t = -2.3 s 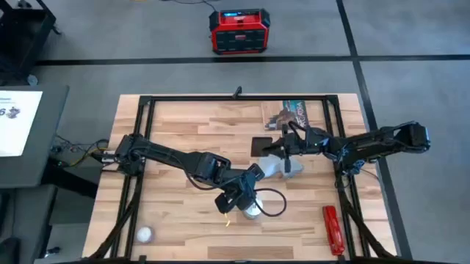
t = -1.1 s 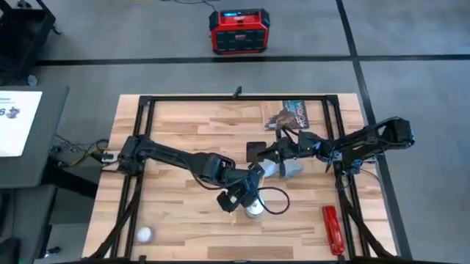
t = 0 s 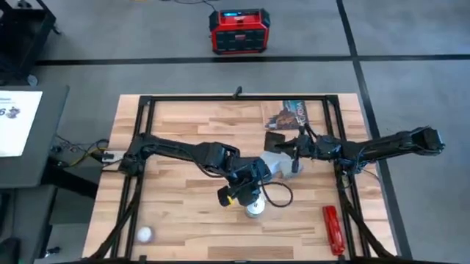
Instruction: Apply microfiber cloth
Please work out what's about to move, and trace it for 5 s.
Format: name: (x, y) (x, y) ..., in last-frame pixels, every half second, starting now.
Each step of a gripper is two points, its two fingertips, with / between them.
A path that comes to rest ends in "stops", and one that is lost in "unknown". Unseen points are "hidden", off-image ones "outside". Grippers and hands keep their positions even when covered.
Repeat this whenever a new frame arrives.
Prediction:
black smartphone: (275, 142) (275, 146) (275, 150) (276, 153) (276, 155) stops
left gripper: (254, 197)/(257, 195) (255, 197)/(257, 195) (255, 197)/(258, 195) (252, 202)/(255, 200) (253, 206)/(256, 204) (250, 207)/(253, 205) (247, 208)/(250, 206) (247, 209)/(250, 207) (248, 208)/(251, 206) (249, 207)/(252, 205) (249, 202)/(252, 200)
right gripper: (275, 145)/(275, 148) (275, 148)/(275, 151) (276, 152)/(276, 155) (277, 155)/(277, 158) (278, 157)/(278, 160) stops

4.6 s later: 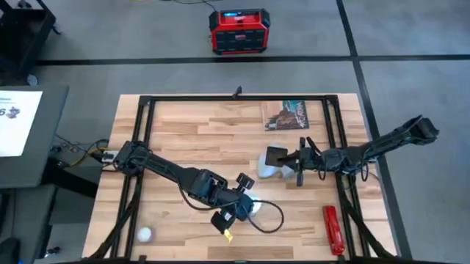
black smartphone: (276, 157) (276, 157) (276, 157) (277, 151) (286, 143) (290, 145) (289, 148) stops
white-topped can: (251, 205) (250, 200) (251, 194) (254, 191) stops
left gripper: (250, 207)/(253, 205) (249, 201)/(252, 199) (250, 194)/(253, 192) (252, 188)/(254, 186) (250, 186)/(252, 184) (250, 177)/(253, 175) (253, 173)/(256, 170) (256, 174)/(259, 172) (256, 178)/(259, 176) stops
right gripper: (278, 159)/(278, 162) (278, 159)/(278, 162) (278, 159)/(278, 162) (279, 154)/(278, 157) (287, 145)/(286, 148) (291, 147)/(290, 150) (290, 150)/(289, 153) stops

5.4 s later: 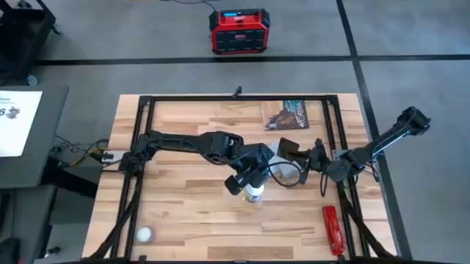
black smartphone: (288, 150) (286, 144) (280, 140) stops
left gripper: (256, 181)/(259, 179) (256, 181)/(259, 179) (256, 181)/(258, 179) (256, 181)/(258, 179) (256, 181)/(259, 179) (256, 180)/(259, 178) (256, 181)/(259, 179) (256, 181)/(259, 178) (256, 180)/(260, 178) (256, 180)/(261, 177) (255, 176)/(263, 170)
right gripper: (289, 152)/(288, 155) (286, 147)/(286, 149) (281, 142)/(280, 145) stops

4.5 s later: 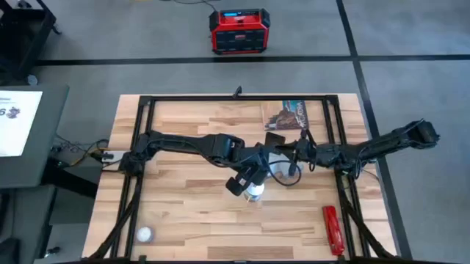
black smartphone: (275, 143) (277, 141) (282, 137) (293, 138) (295, 140) (295, 137) (295, 135) (295, 134) (295, 136) (295, 136) (290, 136)
light blue microfiber cloth: (280, 162) (280, 162) (280, 162) (280, 162) (280, 162) (280, 162) (281, 163) (283, 161) (284, 162) (283, 155) (285, 150)
left gripper: (256, 180)/(261, 177) (255, 176)/(263, 170) (254, 165)/(266, 157) (252, 153)/(265, 145) (254, 155)/(267, 147) (259, 161)/(272, 152) (264, 166)/(275, 155) (268, 163)/(277, 152) (271, 166)/(278, 155) (272, 152)/(274, 149) (278, 141)/(280, 138)
right gripper: (275, 146)/(275, 149) (278, 143)/(277, 146) (283, 140)/(282, 143) (294, 140)/(293, 143) (296, 143)/(295, 145) (297, 140)/(295, 143) (297, 138)/(295, 141) (297, 137)/(295, 140) (297, 139)/(295, 142) (297, 139)/(295, 142) (291, 139)/(290, 142)

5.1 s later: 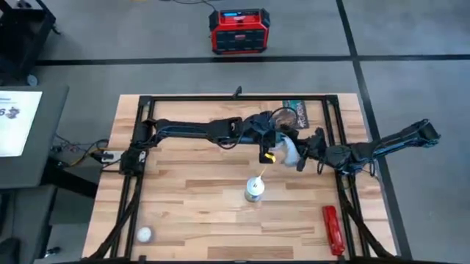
black smartphone: (289, 136) (285, 135) (284, 134) (283, 137) (281, 142) (285, 137) (287, 132) stops
light blue microfiber cloth: (286, 150) (283, 149) (282, 148) (283, 141) (285, 128) (291, 127) (288, 124) (279, 127) (279, 133) (283, 136) (283, 133)
left gripper: (280, 139)/(281, 136) (280, 139)/(281, 136) (280, 138)/(282, 135) (279, 132)/(281, 129) (277, 122)/(278, 119) (279, 124)/(280, 121) (276, 126)/(277, 124) (276, 132)/(276, 129) (282, 135)/(282, 132) (287, 136)/(287, 133) (288, 131)/(287, 128)

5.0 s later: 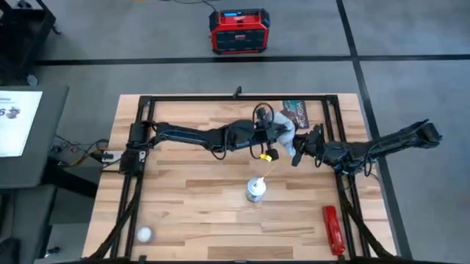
black smartphone: (288, 131) (286, 134) (291, 136) (295, 138) (297, 141) (294, 145) (292, 150) (290, 156) (288, 160) (287, 156) (286, 156)
light blue microfiber cloth: (283, 133) (272, 131) (243, 139) (214, 148) (197, 154) (198, 156) (198, 159) stops
left gripper: (288, 131)/(287, 128) (278, 133)/(278, 130) (245, 140)/(245, 137) (211, 148)/(211, 145) (192, 153)/(192, 149) stops
right gripper: (288, 135)/(286, 138) (286, 138)/(285, 141) (291, 139)/(290, 142) (296, 141)/(295, 144) (298, 144)/(297, 147) (296, 149)/(295, 152) (294, 155)/(293, 158) (291, 160)/(291, 163) (289, 162)/(289, 165) (288, 159)/(289, 163) (287, 155)/(288, 164)

